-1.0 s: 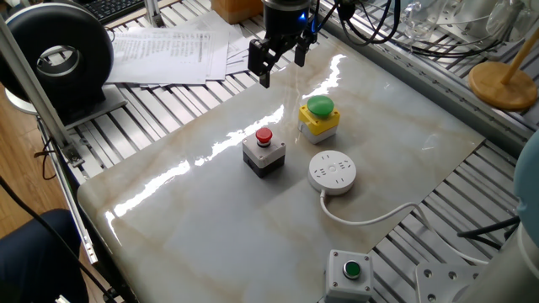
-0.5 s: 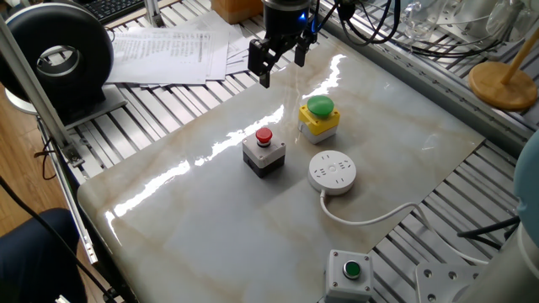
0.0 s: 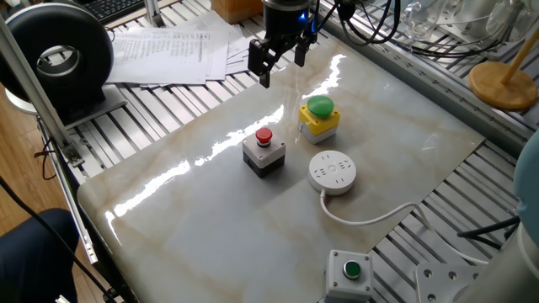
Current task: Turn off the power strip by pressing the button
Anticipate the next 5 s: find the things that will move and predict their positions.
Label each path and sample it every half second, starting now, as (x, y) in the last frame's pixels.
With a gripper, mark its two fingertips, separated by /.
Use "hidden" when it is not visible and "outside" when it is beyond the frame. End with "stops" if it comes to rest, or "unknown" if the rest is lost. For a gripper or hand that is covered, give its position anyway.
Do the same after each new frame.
gripper: (265, 84)/(297, 66) (285, 76)/(286, 76) (297, 65)/(298, 65) (298, 80)/(299, 80) (310, 98)/(310, 98) (311, 104)/(311, 104) (325, 108)/(325, 108) (333, 109)/(333, 109) (329, 132)/(329, 132) (330, 151)/(330, 150) (333, 159)/(333, 158)

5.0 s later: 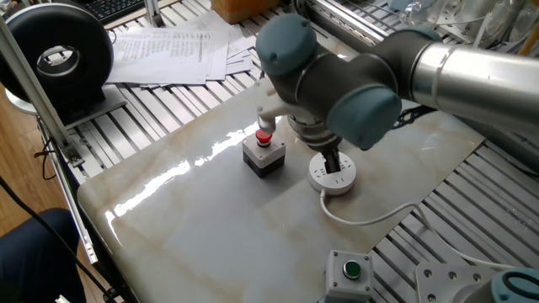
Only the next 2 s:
gripper: (333, 159)/(333, 159) (334, 165)/(334, 165) (334, 169)/(334, 168) (331, 167)/(331, 167) (306, 155)/(306, 154)

